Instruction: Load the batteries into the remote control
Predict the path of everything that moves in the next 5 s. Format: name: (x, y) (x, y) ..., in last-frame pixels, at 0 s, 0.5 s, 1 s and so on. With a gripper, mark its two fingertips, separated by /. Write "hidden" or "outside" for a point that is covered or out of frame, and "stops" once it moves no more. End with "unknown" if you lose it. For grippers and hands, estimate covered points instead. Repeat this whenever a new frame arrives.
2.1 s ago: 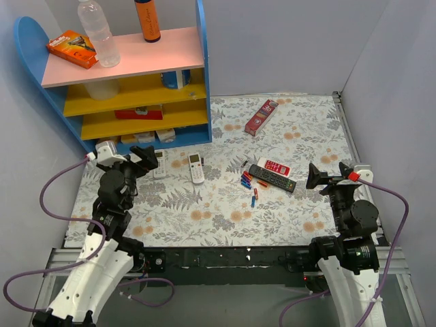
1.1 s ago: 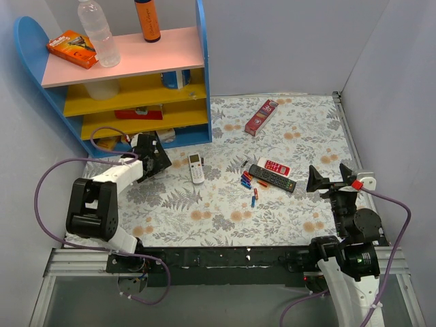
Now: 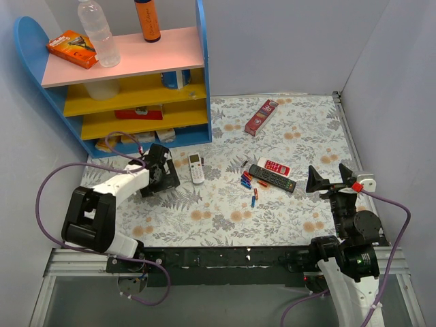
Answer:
white remote control: (161, 174) (160, 166) (159, 166) (166, 182) (172, 190) (177, 188) (197, 166) (203, 165) (206, 167) (210, 169) (211, 168)
white battery cover: hidden hidden hidden hidden hidden hidden (202, 177) (206, 178) (209, 181) (212, 182) (214, 181)
robot's left gripper: (151, 194)/(173, 186) (145, 171)/(167, 166) (154, 173)/(165, 169) (159, 195)/(179, 187) (163, 187)/(178, 182) (172, 184)/(182, 180) (195, 159)/(200, 157) (202, 155)/(203, 156) (207, 157)/(207, 159) (212, 159)/(212, 160) (213, 157)/(213, 158)
robot's right gripper: (311, 165)/(339, 163) (310, 165)/(338, 163) (310, 165)/(338, 163) (310, 165)/(338, 163) (297, 167)/(322, 162) (267, 182)/(283, 173) (241, 192)/(247, 184) (226, 185)/(225, 181) (218, 177)/(217, 179) (214, 180)/(210, 179) (212, 184)/(210, 182)

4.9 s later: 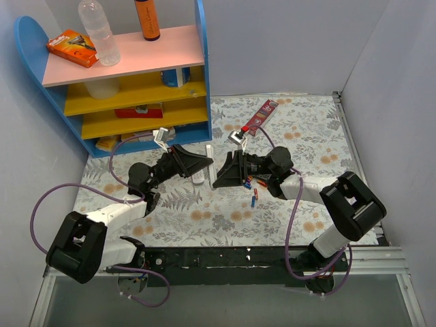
white remote control: (211, 168) (211, 168) (213, 158) (213, 156) (212, 157) (212, 159) (215, 161) (212, 166) (208, 168) (207, 173) (207, 174)
white battery cover: (214, 181) (214, 182) (215, 170) (216, 168) (216, 168) (216, 170) (219, 172) (215, 177) (211, 179) (209, 184) (209, 185)
robot's left gripper: (213, 158)/(213, 158) (212, 158)/(213, 160) (205, 151)/(214, 151) (207, 158)/(220, 157) (207, 154)/(220, 151) (209, 153)/(213, 152) (213, 152)/(216, 151) (212, 158)/(216, 158) (207, 160)/(210, 160) (207, 166)/(210, 166) (207, 166)/(210, 165)
robot's right gripper: (213, 184)/(209, 182) (213, 184)/(210, 183) (212, 179)/(212, 171) (213, 172)/(219, 163) (213, 173)/(220, 165) (213, 176)/(221, 167) (219, 178)/(229, 164) (224, 171)/(237, 150) (223, 186)/(227, 160) (216, 185)/(217, 161) (213, 188)/(214, 165)

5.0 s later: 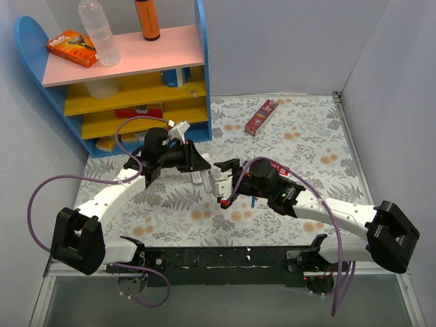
white remote control: (207, 174) (207, 174) (206, 174) (206, 174) (206, 175) (206, 177) (205, 181) stops
white battery cover: (209, 185) (209, 185) (208, 185) (209, 185) (209, 186) (209, 187) (207, 192) stops
robot's left gripper: (207, 166)/(210, 165) (207, 165)/(210, 165) (207, 166)/(210, 165) (207, 165)/(210, 165) (207, 168)/(210, 167) (205, 169)/(208, 168) (203, 181)/(207, 180) (206, 177)/(209, 176) stops
robot's right gripper: (213, 188)/(214, 165) (213, 188)/(213, 165) (211, 187)/(211, 164) (212, 185)/(214, 163) (211, 185)/(214, 166) (211, 180)/(215, 161) (212, 169)/(219, 151) (212, 187)/(216, 167) (214, 196)/(216, 175) (214, 198)/(215, 177) (212, 195)/(214, 173)

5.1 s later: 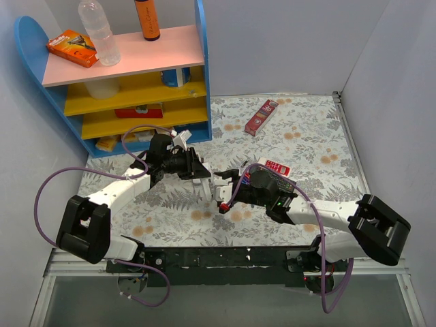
robot's left gripper: (207, 175)/(210, 174) (207, 177)/(210, 176) (206, 177)/(209, 176) (205, 175)/(208, 174) (206, 174)/(209, 173) (206, 175)/(209, 174) (204, 171)/(208, 170) (204, 170)/(207, 168) (204, 185)/(208, 183) (207, 178)/(211, 177) (209, 179)/(212, 178)
robot's right gripper: (211, 195)/(213, 173) (211, 195)/(213, 174) (211, 195)/(213, 174) (211, 197)/(212, 176) (211, 194)/(213, 173) (211, 194)/(214, 173) (209, 189)/(212, 169) (212, 185)/(216, 168) (213, 173)/(220, 157) (211, 191)/(215, 169) (214, 198)/(216, 177)

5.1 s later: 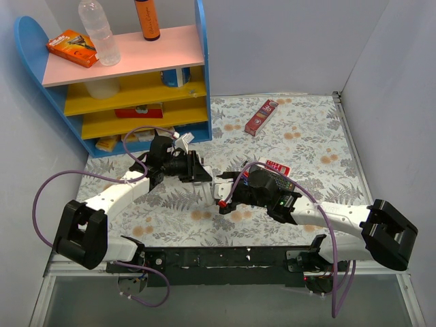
white remote control: (208, 185) (208, 185) (207, 182) (207, 177) (206, 174) (203, 176) (201, 176) (200, 171) (196, 176) (200, 181) (200, 181)
white battery cover: (210, 196) (210, 196) (209, 192) (210, 188) (209, 184) (209, 181) (211, 179) (217, 179) (229, 176) stops
robot's left gripper: (209, 179)/(212, 178) (209, 178)/(212, 178) (209, 175)/(212, 175) (207, 170)/(210, 169) (205, 166)/(209, 165) (200, 168)/(204, 167) (199, 168)/(203, 167) (197, 161)/(201, 159) (194, 172)/(198, 172) (197, 173)/(200, 174) (198, 174)/(201, 176)
robot's right gripper: (214, 198)/(216, 177) (213, 200)/(215, 179) (212, 195)/(214, 178) (213, 188)/(214, 179) (214, 182)/(215, 177) (215, 181)/(216, 177) (218, 179)/(219, 175) (219, 179)/(231, 162) (235, 192)/(251, 183) (250, 199)/(255, 199) (254, 202)/(257, 202)

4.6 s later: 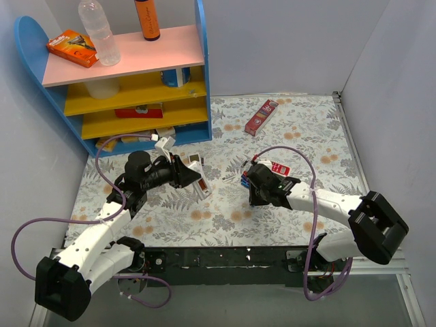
white remote control: (200, 181) (200, 182) (201, 182) (203, 183) (205, 183) (208, 177) stops
blue battery: hidden hidden (253, 202) (253, 202) hidden hidden (223, 169) (215, 171) (213, 172) (211, 173) (210, 176)
robot's left gripper: (197, 173)/(200, 174) (198, 174)/(201, 176) (199, 175)/(202, 176) (200, 176)/(203, 177) (202, 177)/(205, 178) (207, 167)/(210, 168) stops
robot's right gripper: (250, 200)/(254, 199) (254, 202)/(257, 202) (252, 201)/(256, 200) (251, 199)/(255, 198) (252, 195)/(253, 195) (239, 170)/(240, 169) (219, 170)/(220, 169) (214, 171)/(215, 170) (213, 171)/(213, 170) (211, 173)/(212, 172) (212, 175)/(213, 174)

